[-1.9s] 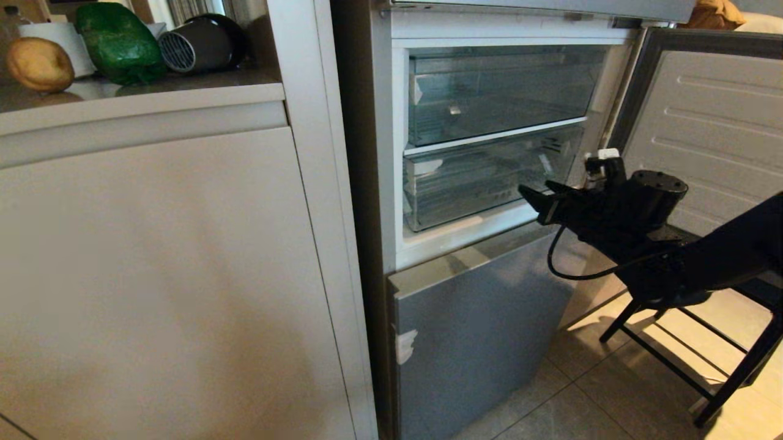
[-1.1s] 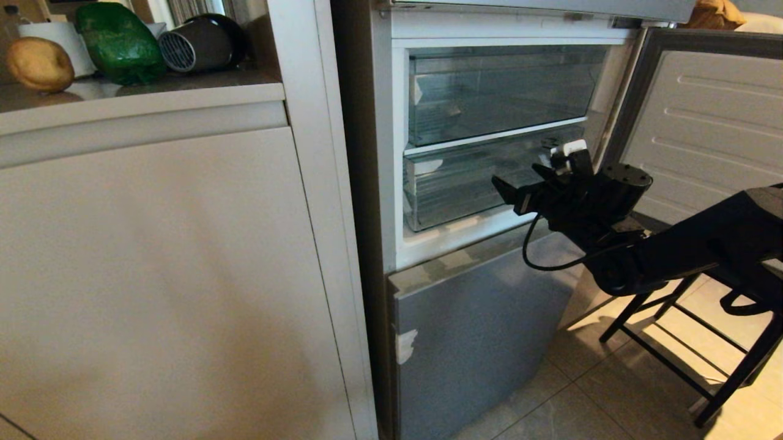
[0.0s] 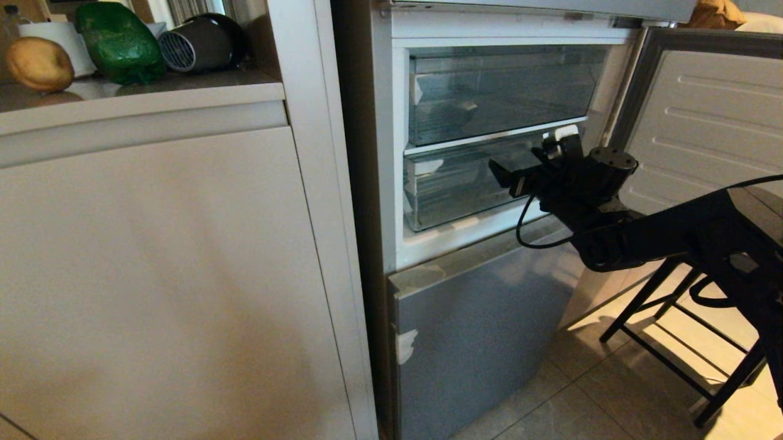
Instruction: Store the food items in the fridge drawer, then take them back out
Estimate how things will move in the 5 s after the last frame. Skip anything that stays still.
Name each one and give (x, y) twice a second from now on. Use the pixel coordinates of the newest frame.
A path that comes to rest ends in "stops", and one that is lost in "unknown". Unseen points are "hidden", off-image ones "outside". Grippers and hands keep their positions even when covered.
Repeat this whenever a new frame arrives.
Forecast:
clear plastic fridge drawer: (488, 176) (488, 176) (488, 176) (488, 176) (488, 176) (488, 176) (488, 176) (488, 176) (489, 177) (494, 182) (503, 190)
robot's right gripper: (523, 157) (523, 153) (527, 152) (532, 156) (536, 161) (537, 156) (534, 155) (534, 152) (537, 148) (547, 150) (568, 165)

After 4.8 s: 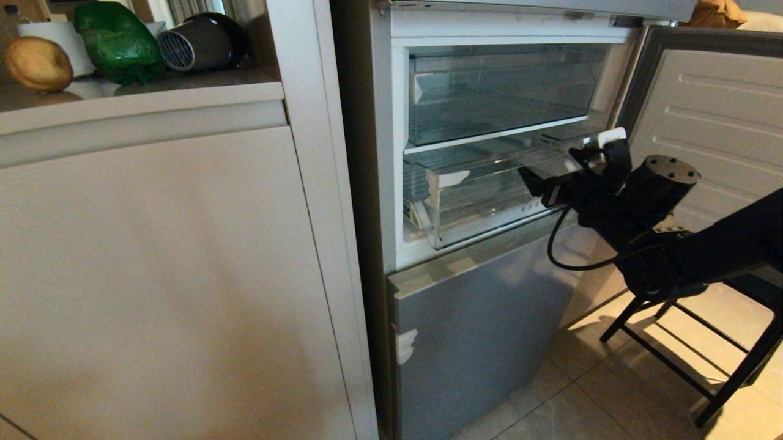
clear plastic fridge drawer: (498, 186) (512, 197) (514, 200) (516, 202) (517, 203) (517, 203) (517, 203) (517, 205) (516, 209) (509, 235) (503, 261)
green avocado: (121, 45) (121, 45) (122, 46) (123, 47) (124, 48) (126, 50) (126, 50) (127, 54) (129, 60) (150, 109) (171, 161)
robot's right gripper: (560, 156) (582, 179) (592, 198) (629, 209) (749, 237) outside outside outside stops

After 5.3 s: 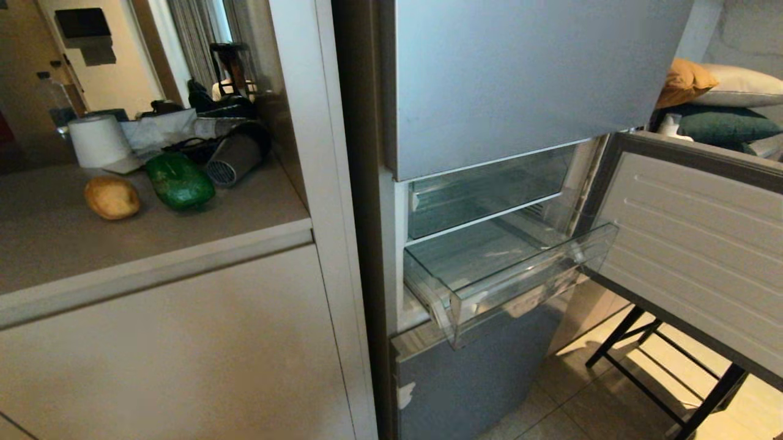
clear plastic fridge drawer: (500, 273) (497, 284) (494, 293) (493, 298) stops
green avocado: (181, 182) (190, 203) (197, 220) (201, 230) stops
robot's right gripper: outside outside outside outside outside outside outside (660, 325) (587, 283) (568, 279) (558, 273)

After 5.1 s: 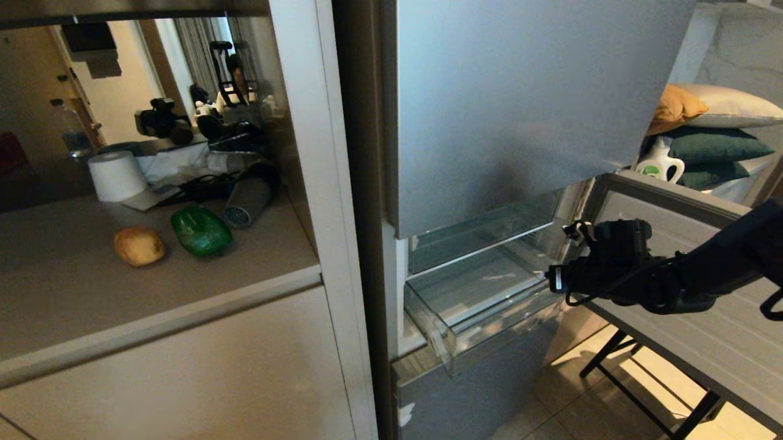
clear plastic fridge drawer: (493, 301) (493, 301) (497, 306) (505, 315) (506, 316) (509, 320) (512, 324) stops
robot's right gripper: (557, 272) (549, 266) (550, 276) (560, 279) (572, 286) (581, 293) (591, 303) (598, 303) (591, 298) (592, 307) (601, 306)

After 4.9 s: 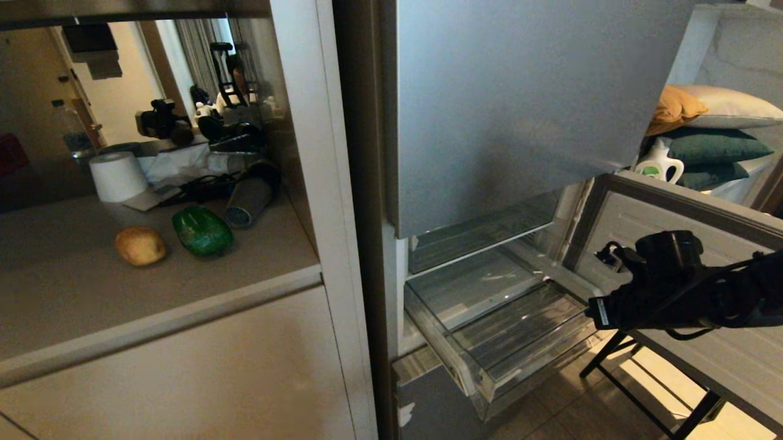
clear plastic fridge drawer: (515, 328) (515, 328) (515, 328) (515, 328) (515, 328) (519, 328) (571, 339) (684, 383) (728, 405) stops
green avocado: (202, 232) (202, 232) (202, 232) (202, 232) (202, 232) (206, 231) (273, 219) (398, 210) (468, 207) (485, 208) (485, 208)
robot's right gripper: (600, 309) (614, 276) (703, 256) (768, 302) (780, 307) (782, 309) (781, 317) (776, 335) (743, 405) (677, 420) (582, 311)

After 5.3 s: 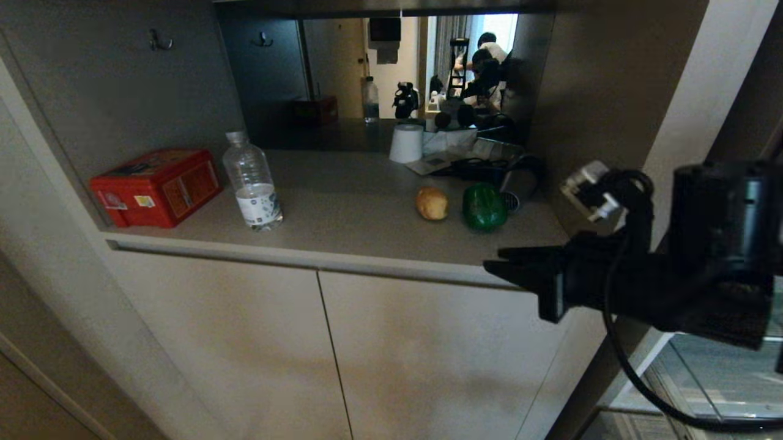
green avocado: (485, 208) (485, 208) (485, 208) (485, 208) (485, 208) (485, 208) (483, 208) (484, 204) (543, 259) (605, 317) (668, 375)
robot's right gripper: (515, 258) (490, 205) (482, 186) (482, 182) (480, 195) (483, 200) (483, 204) (486, 201) (505, 216) (602, 308) (672, 379)

